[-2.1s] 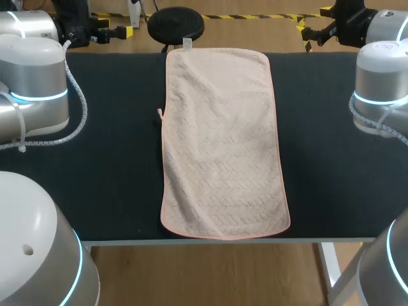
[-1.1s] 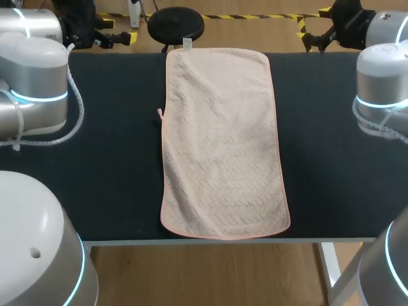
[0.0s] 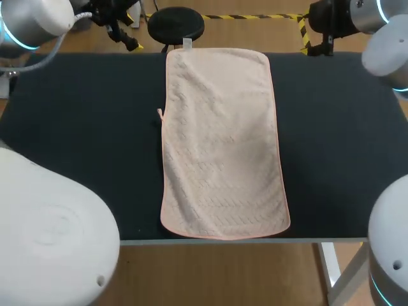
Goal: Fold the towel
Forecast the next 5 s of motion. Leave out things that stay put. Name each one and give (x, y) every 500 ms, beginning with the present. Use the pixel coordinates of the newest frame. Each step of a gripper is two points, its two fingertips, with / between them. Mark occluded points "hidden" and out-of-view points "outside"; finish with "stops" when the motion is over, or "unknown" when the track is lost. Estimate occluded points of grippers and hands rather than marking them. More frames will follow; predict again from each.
robot's left gripper: (134, 24)/(142, 48) (152, 43)/(155, 67) (159, 67)/(163, 85) (165, 73)/(168, 90) (167, 73)/(168, 91) (177, 88)/(177, 106) (176, 101)/(177, 120) (175, 107)/(176, 125) (176, 109)/(176, 127) (177, 113)/(177, 124) (177, 117)/(177, 117)
robot's right gripper: (301, 52)/(303, 21) (293, 70)/(297, 42) (286, 95)/(288, 68) (284, 102)/(283, 76) (283, 107)/(282, 81) (275, 121)/(275, 98) (269, 129)/(268, 108) (267, 130)/(266, 109) (265, 132)/(264, 112) (265, 129)/(264, 117) (267, 122)/(267, 122)

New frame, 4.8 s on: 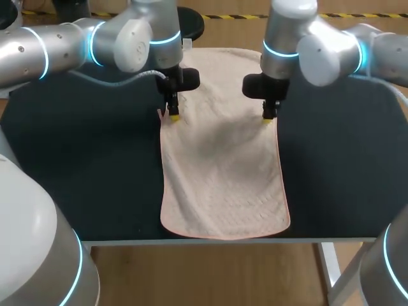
pink towel: (222, 147) (221, 141) (221, 135) (219, 111) (216, 74) (214, 48) (215, 64) (217, 82) (219, 104) (218, 117) (216, 119)
robot's left gripper: (177, 116)/(177, 120) (177, 113)/(177, 113) (174, 87)/(174, 88) (165, 48)/(165, 49) outside outside (162, 15)/(162, 15) (168, 49)/(169, 50) (164, 78)/(164, 79) (168, 91)/(168, 91) (171, 91)/(171, 91)
robot's right gripper: (266, 124)/(265, 120) (267, 120)/(267, 119) (267, 95)/(267, 95) (273, 58)/(273, 57) (274, 7)/(274, 6) outside (269, 22)/(269, 22) (273, 54)/(273, 54) (281, 85)/(280, 85) (275, 99)/(275, 99) (268, 97)/(268, 96)

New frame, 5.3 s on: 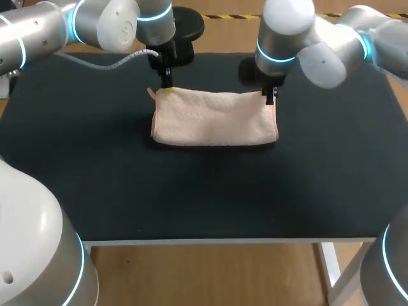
robot's left gripper: (171, 91)/(171, 91) (171, 85)/(172, 92) (169, 77)/(169, 96) (155, 88)/(152, 108) (149, 93)/(147, 113) stops
robot's right gripper: (265, 96)/(265, 96) (264, 97)/(265, 90) (267, 108)/(269, 82) (268, 111)/(271, 85) (272, 114)/(271, 88) (269, 113)/(271, 87) (268, 96)/(280, 74) (276, 102)/(295, 90) (276, 107)/(296, 109) (267, 105)/(281, 120) (265, 105)/(279, 122)

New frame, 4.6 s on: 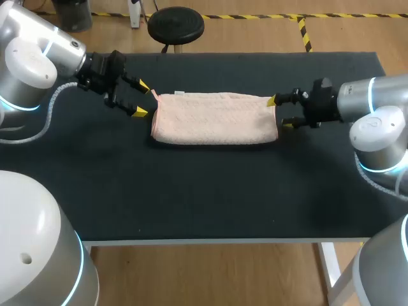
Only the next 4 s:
pink towel: (215, 119) (215, 119) (215, 119) (215, 119) (215, 119) (214, 119) (204, 117) (195, 116) (189, 115)
robot's right gripper: (267, 105)/(280, 122) (264, 105)/(278, 121) (260, 105)/(276, 120) (255, 104)/(270, 119) (253, 104)/(266, 118) (257, 110)/(259, 112) (237, 97)/(238, 97) (201, 91)/(202, 92) (177, 93)/(178, 94)

